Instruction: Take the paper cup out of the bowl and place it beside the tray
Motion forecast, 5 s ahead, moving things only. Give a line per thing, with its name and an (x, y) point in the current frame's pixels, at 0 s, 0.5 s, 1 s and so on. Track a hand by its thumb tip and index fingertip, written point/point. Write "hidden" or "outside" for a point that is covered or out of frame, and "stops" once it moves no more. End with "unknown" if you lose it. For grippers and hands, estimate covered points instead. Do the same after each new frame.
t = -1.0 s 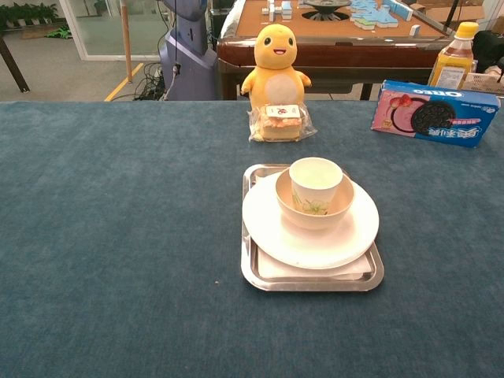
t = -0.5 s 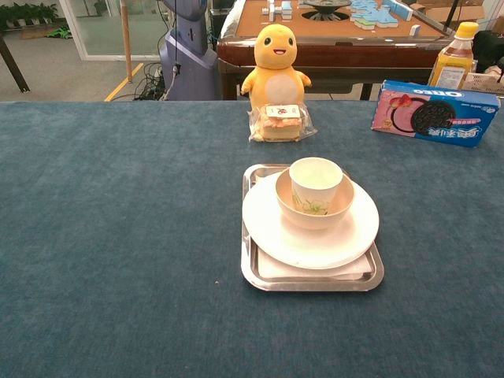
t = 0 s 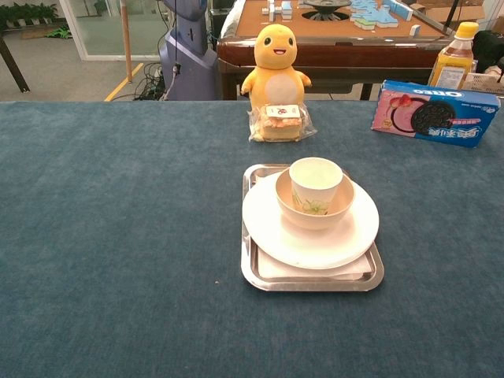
white paper cup with green print: (315, 187) (315, 187) (315, 187) (315, 187) (315, 187) (316, 185) (328, 170) (350, 144) (416, 149) (444, 194) (439, 209)
right robot hand: outside (461, 146)/(449, 110) (388, 169)/(373, 135) (354, 182)/(348, 158) (343, 189)/(338, 171) (330, 192)/(330, 180) (330, 183)/(335, 174) (349, 160)/(356, 152) (415, 166)/(425, 157) (441, 207)/(451, 200) (450, 225)/(448, 206)

